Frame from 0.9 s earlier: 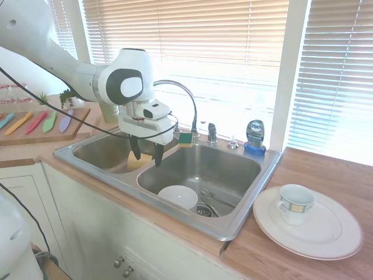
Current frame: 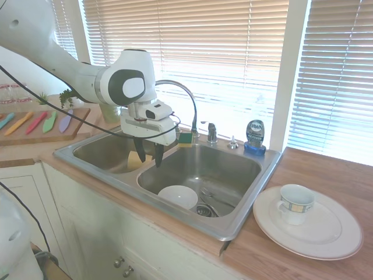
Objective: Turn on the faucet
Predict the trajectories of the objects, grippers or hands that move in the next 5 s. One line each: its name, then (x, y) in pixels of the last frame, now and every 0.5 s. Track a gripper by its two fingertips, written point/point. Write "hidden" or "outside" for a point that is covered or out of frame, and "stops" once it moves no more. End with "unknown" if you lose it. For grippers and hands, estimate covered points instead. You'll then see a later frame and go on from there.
gripper: (161, 167)/(145, 161) (158, 166)/(150, 163) (159, 162)/(158, 162) (183, 146)/(183, 146) (200, 131)/(200, 131) (203, 129)/(203, 129) (209, 122)/(209, 122) (208, 117)/(208, 117) (202, 133)/(202, 133) (197, 141)/(197, 141) (177, 146)/(177, 146)

